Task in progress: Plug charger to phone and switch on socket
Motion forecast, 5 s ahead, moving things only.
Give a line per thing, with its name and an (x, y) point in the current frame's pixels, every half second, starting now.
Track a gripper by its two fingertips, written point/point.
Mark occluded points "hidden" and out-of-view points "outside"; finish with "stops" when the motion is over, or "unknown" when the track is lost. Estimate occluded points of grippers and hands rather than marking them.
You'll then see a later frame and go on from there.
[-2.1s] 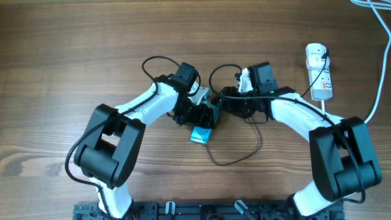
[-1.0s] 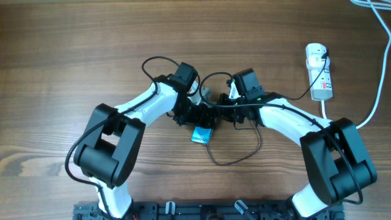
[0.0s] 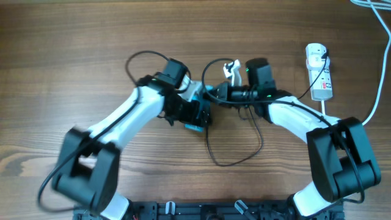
blue Galaxy S25 phone: (199, 108) (196, 100) (198, 100) (199, 100) (201, 100) (192, 92) (187, 100) (189, 112) (199, 117) (207, 121) (210, 122)
robot's left gripper: (188, 118)/(211, 123) (186, 98)/(206, 104) (203, 99)/(210, 104) (204, 98)/(205, 98) (205, 101)/(205, 101) (199, 93)/(199, 93) (188, 99)/(188, 99) (195, 113)/(195, 113) (205, 119)/(206, 119) (210, 123)/(211, 122) (212, 124)/(212, 124)
robot's right gripper: (204, 96)/(205, 96) (202, 86)/(202, 86) (202, 83)/(202, 83) (203, 82)/(203, 82) (208, 76)/(206, 72) (213, 81)/(212, 83) (214, 83)/(221, 88) (249, 74)/(257, 89) (261, 76)/(271, 93) (273, 76)/(289, 94) (276, 76)/(292, 94)

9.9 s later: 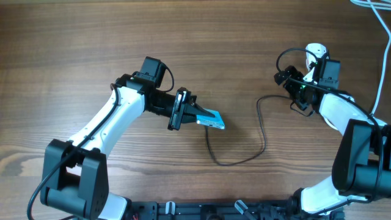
blue Galaxy S25 phone: (210, 119) (209, 120) (207, 120) (193, 114) (174, 104) (158, 97) (159, 105) (160, 112) (161, 115) (161, 115) (165, 103)
black charging cable: (262, 127) (262, 127) (262, 127) (262, 127) (262, 127) (261, 127) (256, 128) (251, 129) stops
robot's left gripper: (213, 118)/(213, 118) (213, 121)/(213, 120) (212, 122)/(212, 121) (200, 111)/(201, 111) (184, 102)/(184, 102) (160, 98)/(160, 98) (156, 104)/(156, 104) (159, 109)/(160, 109) (158, 113)/(162, 113) (160, 112)/(161, 112) (168, 108)/(169, 108)
robot's right gripper: (276, 76)/(292, 94) (276, 76)/(292, 94) (276, 76)/(292, 94) (276, 76)/(292, 94) (276, 76)/(292, 94) (280, 68)/(295, 87) (276, 77)/(285, 101) (254, 85)/(269, 105) (254, 85)/(269, 105) (254, 84)/(269, 104) (251, 87)/(269, 104)

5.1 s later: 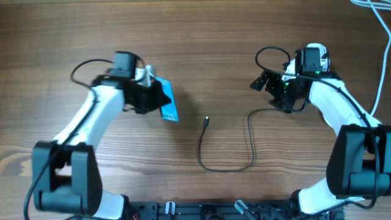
blue Galaxy S25 phone: (166, 100) (152, 87) (145, 90) (137, 90) stops
robot's left gripper: (169, 101)/(170, 101) (156, 88)/(156, 88) (149, 91)/(149, 91) (141, 92)/(141, 91) stops
robot's right gripper: (251, 86)/(271, 102) (225, 116)/(225, 116) (196, 134)/(210, 135) (192, 126)/(202, 127) (197, 126)/(207, 128) (203, 127)/(212, 128) (202, 126)/(211, 128) (202, 133)/(213, 134) (188, 135)/(189, 136) (210, 141)/(211, 141) (209, 131)/(214, 131)

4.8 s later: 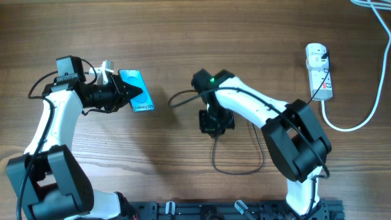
blue Galaxy S25 phone: (136, 90) (136, 90) (136, 90) (136, 90) (136, 90) (136, 90) (136, 90) (135, 90) (135, 88) (137, 74) (147, 63)
black charging cable: (257, 131) (257, 131) (257, 131) (257, 131) (257, 131) (256, 130) (256, 130) (255, 129) (255, 127) (253, 121) (246, 117)
robot's left gripper: (140, 92)/(141, 91) (140, 92)/(141, 91) (140, 92)/(141, 91) (140, 92)/(141, 91) (140, 92)/(140, 91) (140, 92)/(140, 91) (140, 92)/(140, 91) (139, 91)/(140, 91) (139, 90)/(139, 90) (142, 75)/(142, 75) (146, 60)/(146, 60)
robot's right gripper: (212, 136)/(212, 136) (214, 134)/(224, 134) (217, 135)/(226, 136) (216, 134)/(225, 135) (213, 131)/(223, 132) (212, 130)/(222, 131) (214, 130)/(219, 130) (214, 127)/(216, 128) (215, 123)/(215, 123) (203, 120)/(204, 120) (185, 111)/(185, 111)

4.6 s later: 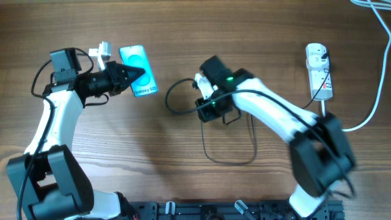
blue Galaxy S25 phone: (138, 71) (149, 61) (160, 50) (162, 53) (163, 59) (164, 64) stops
black charging cable: (252, 120) (245, 116) (237, 112) stops
robot's left gripper: (143, 70)/(143, 70) (150, 58)/(150, 58) (168, 50)/(168, 50) (167, 54)/(167, 54) (167, 62)/(167, 62) (168, 66)/(168, 66) stops
robot's right gripper: (199, 115)/(199, 115) (182, 110)/(182, 110) (178, 104)/(178, 104) (173, 105)/(173, 105) stops

